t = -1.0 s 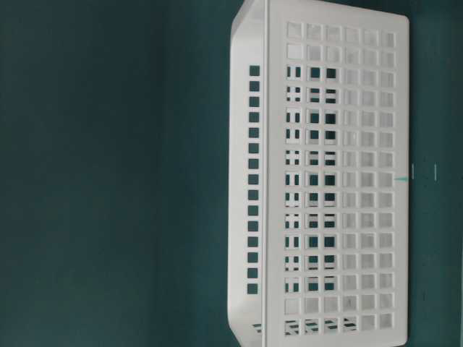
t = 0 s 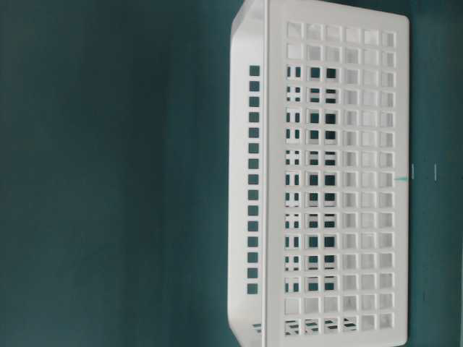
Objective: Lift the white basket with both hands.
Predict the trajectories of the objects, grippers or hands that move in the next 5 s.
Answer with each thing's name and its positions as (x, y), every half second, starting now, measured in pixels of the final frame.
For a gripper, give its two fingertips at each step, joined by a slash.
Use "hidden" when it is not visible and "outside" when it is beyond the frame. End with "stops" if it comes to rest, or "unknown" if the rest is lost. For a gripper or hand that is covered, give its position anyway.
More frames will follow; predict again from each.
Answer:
white plastic basket: (317, 176) (317, 176) (317, 176) (317, 176) (317, 176) (317, 175) (317, 173) (317, 171) (310, 173) (283, 176) (299, 178)
left black gripper: outside outside (149, 346)/(141, 346) (171, 337)/(169, 346) (222, 323)/(221, 346) (260, 318)/(259, 344) (285, 318)/(284, 338) (310, 319)/(309, 332) (306, 323)/(304, 333) (271, 327)/(270, 337) (291, 346)/(289, 346)
right black gripper: outside (138, 0)/(130, 0) (177, 0)/(178, 0) (194, 28)/(204, 0) (232, 52)/(239, 0) (264, 53)/(267, 3) (289, 41)/(291, 9) (314, 28)/(314, 15) (312, 30)/(311, 19) (283, 28)/(282, 17) (296, 16)/(296, 6)

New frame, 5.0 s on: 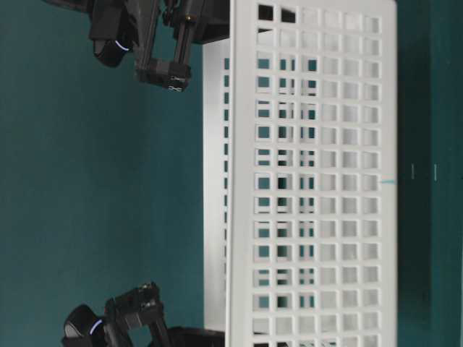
white plastic basket: (299, 178) (329, 180) (350, 178) (362, 178) (365, 179) stops
left black gripper: (291, 346)/(289, 346) (317, 346)/(315, 346) (343, 346)/(342, 346) (376, 346)/(375, 346) (382, 346)/(380, 346) (379, 346)/(377, 346) (377, 346)/(374, 346) outside outside outside outside
right black gripper: (297, 16)/(296, 6) (326, 2)/(325, 0) (354, 0)/(352, 0) (385, 0)/(384, 0) (394, 1)/(393, 0) (395, 7)/(392, 0) (396, 13)/(391, 0) (329, 11)/(323, 0) (214, 2)/(207, 0) (136, 18)/(94, 22) (62, 29)/(3, 32)

